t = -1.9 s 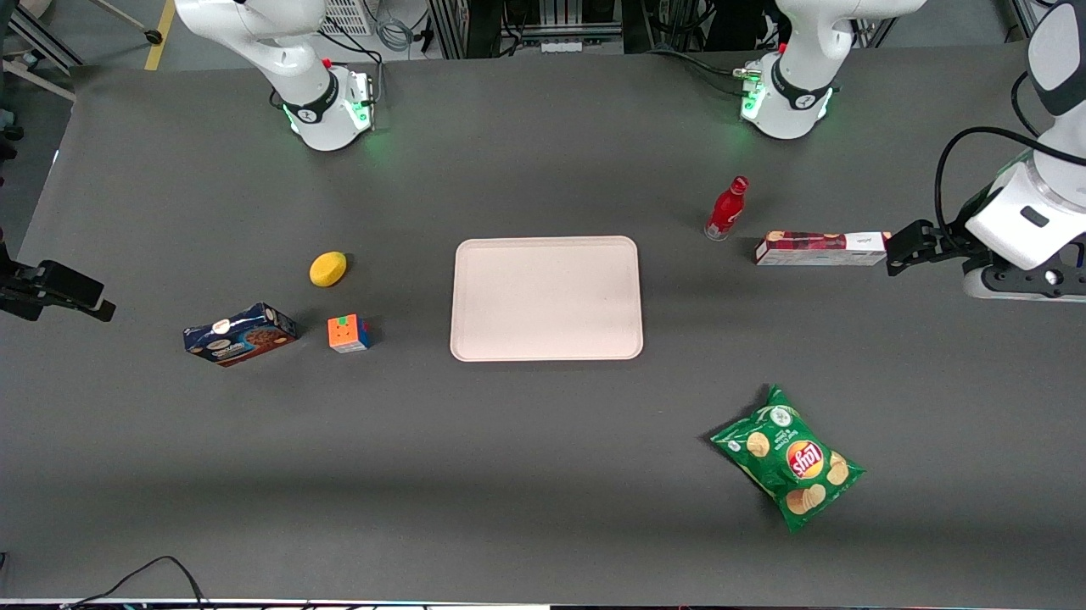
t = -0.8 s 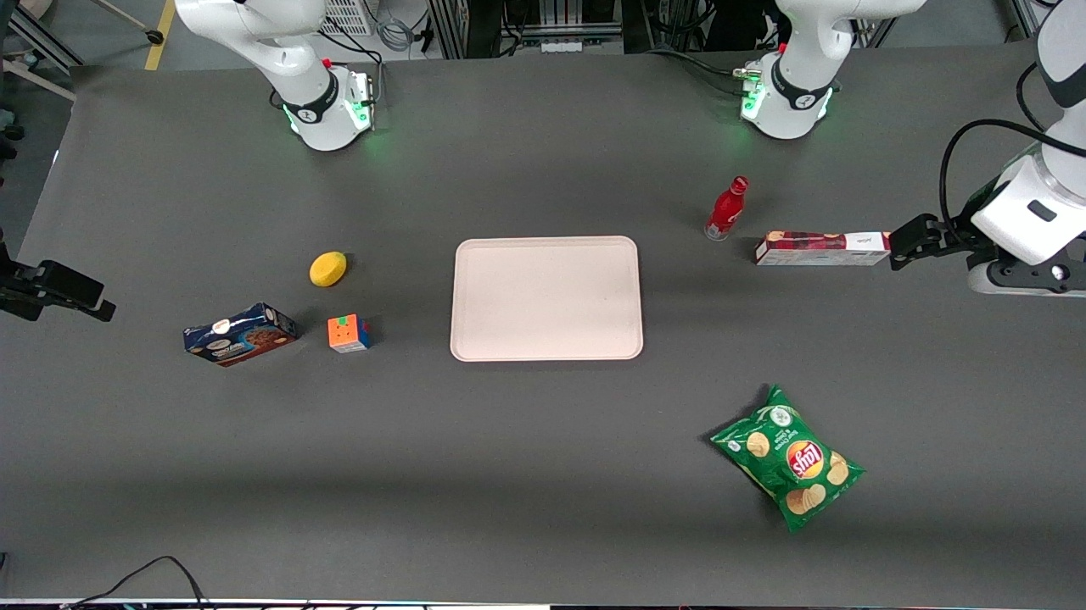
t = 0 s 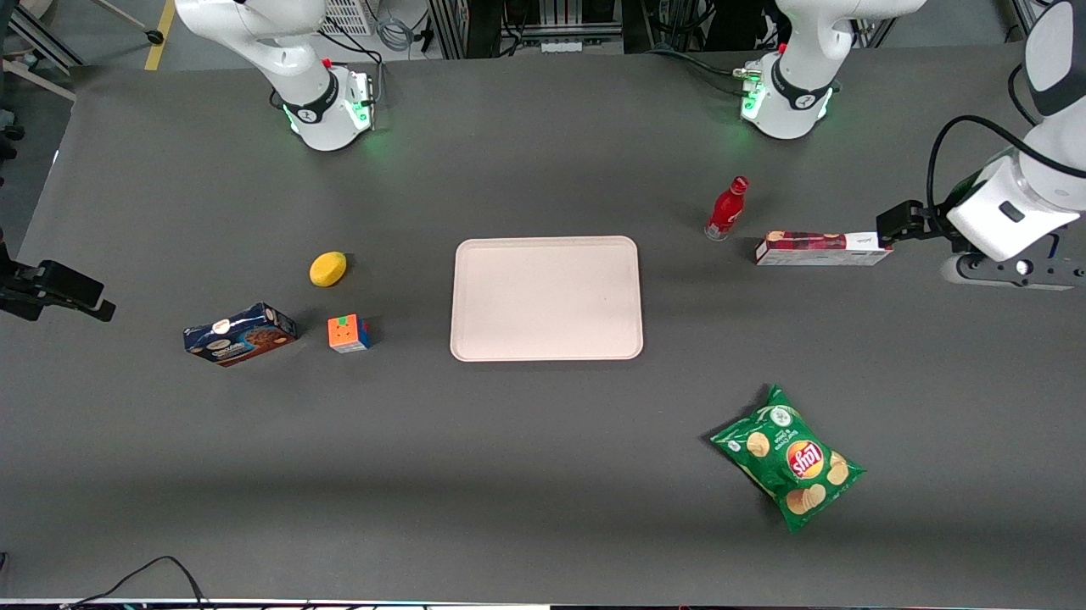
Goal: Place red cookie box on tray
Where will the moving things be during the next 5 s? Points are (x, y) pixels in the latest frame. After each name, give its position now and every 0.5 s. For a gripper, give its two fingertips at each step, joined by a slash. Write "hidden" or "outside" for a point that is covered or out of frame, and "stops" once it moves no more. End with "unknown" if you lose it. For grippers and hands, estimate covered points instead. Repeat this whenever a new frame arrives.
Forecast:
gripper: (883, 241)/(951, 244) (870, 202)/(932, 205) (874, 174)/(931, 186) (873, 176)/(915, 213) (870, 198)/(894, 240) (851, 204)/(870, 244) (822, 230)/(834, 269) (817, 228)/(825, 267) (829, 224)/(836, 264) (826, 225)/(831, 256) (831, 247)/(832, 256)

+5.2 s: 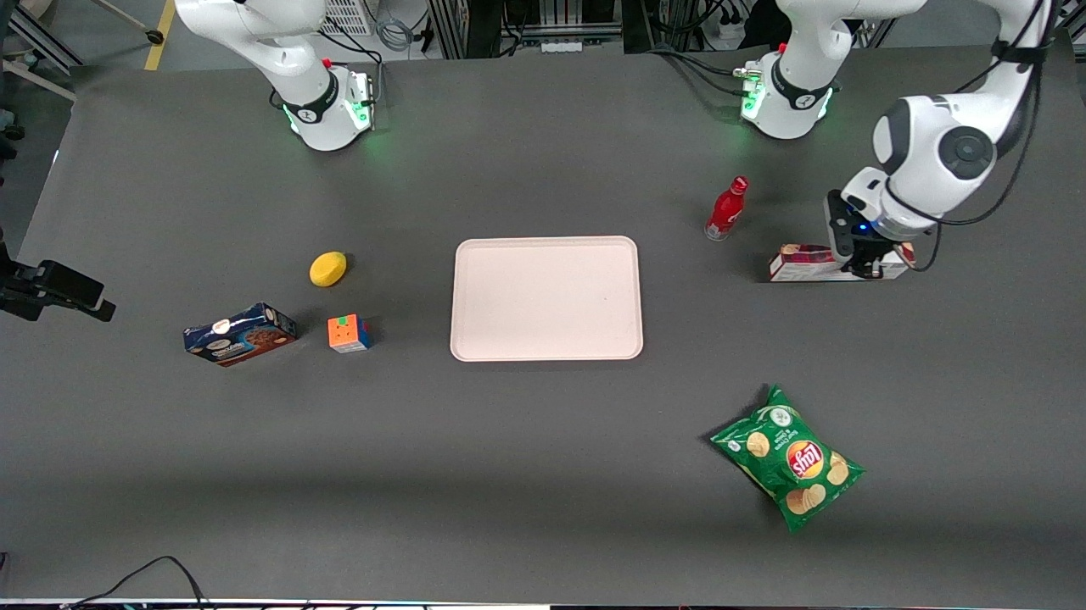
red cookie box: (842, 261) (831, 261) (820, 261) (804, 260) (695, 242) (613, 232) (607, 258) (611, 284) (614, 290) stops
gripper: (844, 259)/(846, 268) (889, 273)/(891, 281) (913, 265)/(917, 274) (820, 236)/(829, 242) (683, 196)/(694, 197) (600, 200)/(610, 199) (598, 243)/(607, 243) (607, 273)/(616, 272) (606, 280)/(615, 280) (608, 285)/(620, 284) (592, 285)/(635, 284)

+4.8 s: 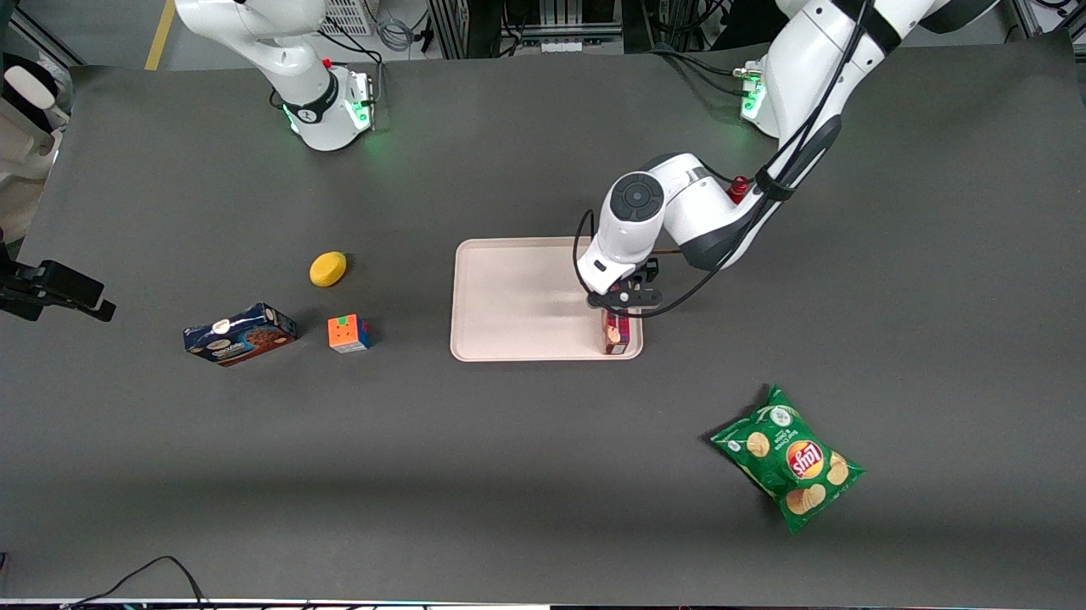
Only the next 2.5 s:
gripper: (597, 286)/(631, 284) (590, 288)/(635, 287) (618, 270)/(672, 272) (748, 245)/(820, 256) (913, 241)/(991, 251) (918, 238)/(993, 246)

